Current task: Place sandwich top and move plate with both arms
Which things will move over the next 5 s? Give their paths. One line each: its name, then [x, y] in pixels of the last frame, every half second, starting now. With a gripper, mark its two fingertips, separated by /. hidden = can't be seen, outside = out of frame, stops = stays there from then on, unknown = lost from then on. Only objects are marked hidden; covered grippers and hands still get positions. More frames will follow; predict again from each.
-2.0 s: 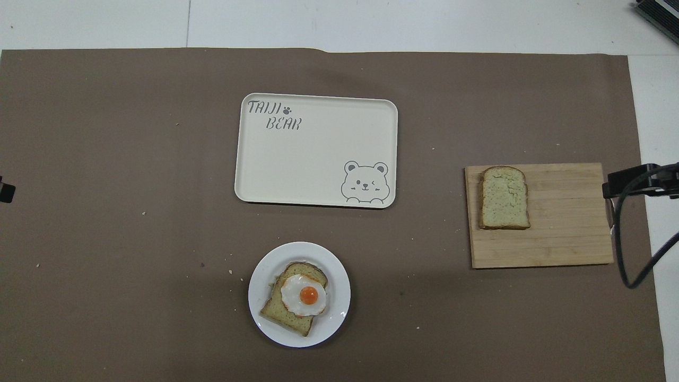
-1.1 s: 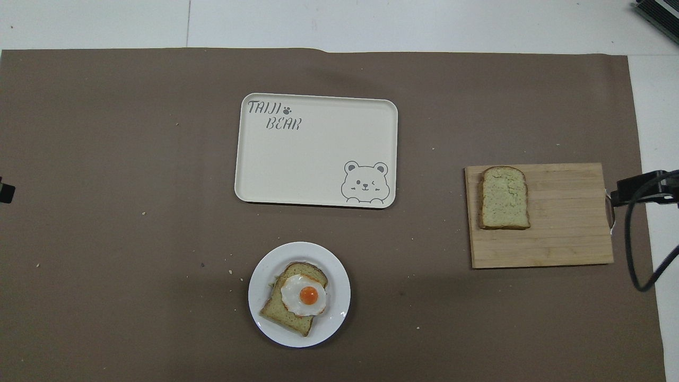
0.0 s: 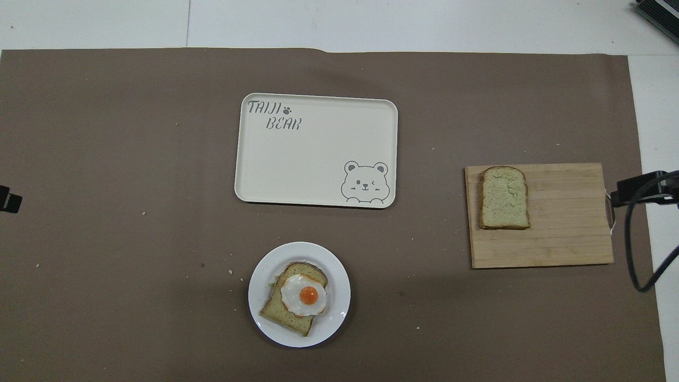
robot's left gripper: [7, 201]/outside [7, 202]/outside [8, 202]/outside [24, 212]/outside [31, 224]/outside stops
robot's right gripper: [678, 201]/[617, 199] [678, 201]/[617, 199] [678, 201]/[617, 199] [678, 201]/[617, 201] [635, 190]/[582, 190] [584, 182]/[541, 184] [555, 183]/[517, 187] [542, 194]/[507, 197] [529, 198]/[506, 201] [523, 199]/[515, 199] [521, 197]/[519, 197]

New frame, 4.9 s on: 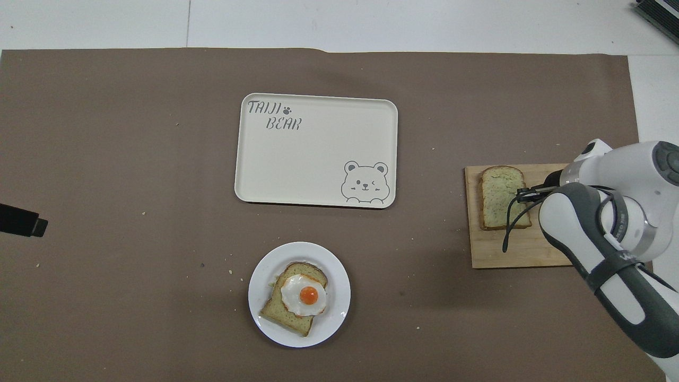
plain bread slice: [504, 197] [511, 192] [516, 196] [501, 209] [440, 220] [387, 228] [305, 261] [294, 281] [296, 287] stops
robot's left gripper: [33, 225]/outside [35, 227]/outside [35, 227]/outside [35, 227]/outside [42, 231]/outside [52, 240]/outside stops
robot's right gripper: [521, 197]/[518, 198] [534, 189]/[531, 189] [548, 192]/[545, 192] [532, 202]/[530, 202] [452, 214]/[449, 214] [387, 236]/[384, 236] [329, 258]/[325, 258] [311, 282]/[308, 282] [316, 286]/[313, 286] [329, 281]/[307, 281] [372, 237]/[333, 238]

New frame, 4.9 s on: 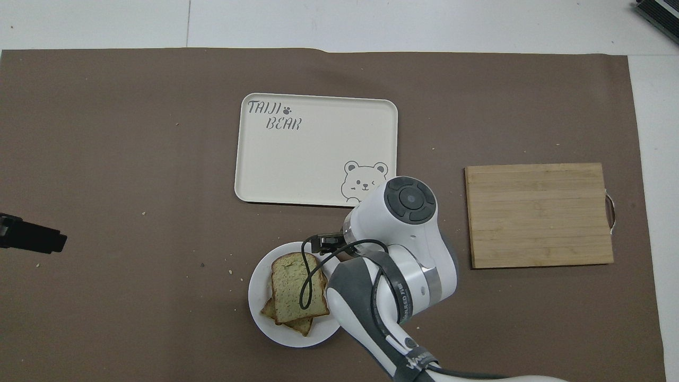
plain bread slice: [298, 288] [298, 288] [298, 288] [298, 288] [298, 288] [298, 288] [298, 288] [300, 288] [302, 285] [296, 240] [294, 208]
round white plate: [299, 294] [299, 294] [299, 294] [299, 294] [299, 294] [299, 294] [299, 294] [301, 294] [302, 291] [295, 249] [292, 217]
bread slice with fried egg: [295, 298] [295, 298] [295, 298] [295, 298] [295, 298] [295, 298] [295, 298] [297, 299] [298, 297] [292, 254] [289, 222]
robot's left gripper: [52, 241]/outside [47, 239]/outside [75, 227]/[17, 212] [144, 210]/[107, 208] [196, 227]/[171, 230] [223, 259]/[208, 258] [255, 274]/[243, 273] [256, 284]/[253, 283] [256, 281]/[255, 281] [249, 244]/[248, 244] [247, 186]/[246, 187]
robot's right gripper: [361, 249]/[323, 250] [413, 209]/[372, 210] [463, 217]/[419, 216] [519, 221]/[474, 217] [576, 216]/[532, 209] [589, 206]/[544, 198] [634, 180]/[582, 172] [676, 180]/[614, 173] [666, 181]/[605, 175] [670, 181]/[608, 175] [672, 188]/[611, 184]

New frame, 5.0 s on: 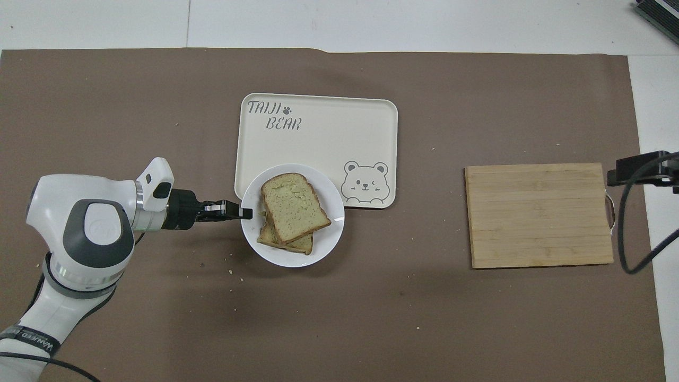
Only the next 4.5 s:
plain bread slice: [294, 207] [298, 141] [318, 152] stops
round white plate: [292, 215] [298, 149] [320, 159] stops
bread slice with fried egg: [289, 221] [296, 153] [317, 164] stops
robot's left gripper: [247, 184]/[246, 185] [257, 151]/[256, 151] [280, 157]/[269, 162] [241, 145]/[210, 147] [148, 159]/[105, 152] [28, 174]/outside outside [4, 214]/outside [1, 217]/outside [1, 212]/outside

